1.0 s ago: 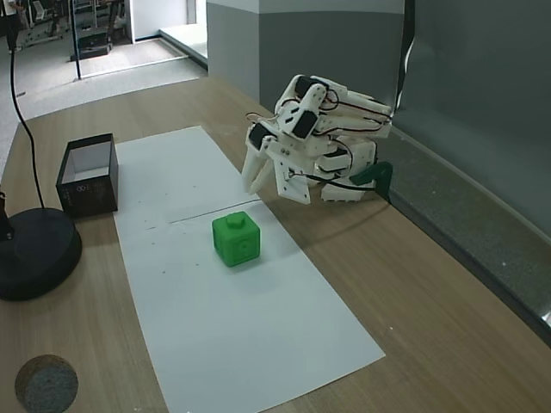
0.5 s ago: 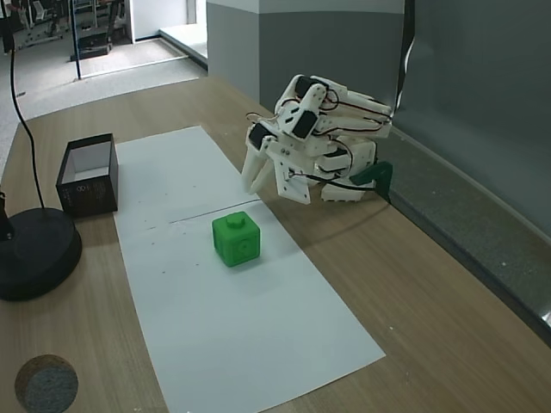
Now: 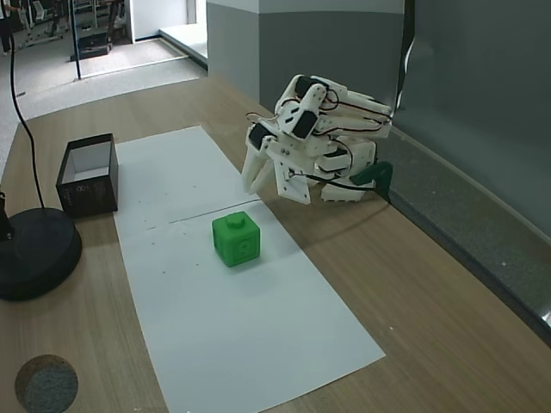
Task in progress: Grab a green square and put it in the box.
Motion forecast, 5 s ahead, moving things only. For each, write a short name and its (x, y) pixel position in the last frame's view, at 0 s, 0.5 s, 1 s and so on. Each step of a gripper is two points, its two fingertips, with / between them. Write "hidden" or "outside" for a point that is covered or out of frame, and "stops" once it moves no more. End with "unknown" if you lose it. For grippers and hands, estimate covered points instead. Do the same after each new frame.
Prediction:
green cube block: (236, 239) (236, 239) (236, 239) (236, 239) (236, 239) (239, 238) (202, 216) (90, 78) (87, 146) (90, 164) (91, 180)
gripper: (249, 193)/(249, 193) (246, 192)/(246, 192) (218, 151)/(211, 139) (259, 188)/(222, 182) (259, 228)/(214, 252) (257, 238)/(226, 256) (219, 224)/(192, 231) (92, 88)/(77, 70) (86, 150)/(69, 134) (90, 160)/(68, 141) (94, 146)/(86, 140)

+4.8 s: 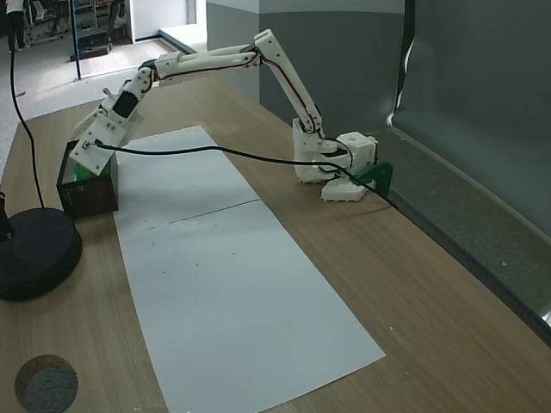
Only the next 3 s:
gripper: (94, 161)/(72, 144) (116, 97)/(116, 97) (228, 43)/(228, 43) (239, 89)/(239, 89) (224, 161)/(224, 161) (239, 197)/(239, 197) (253, 199)/(253, 199)

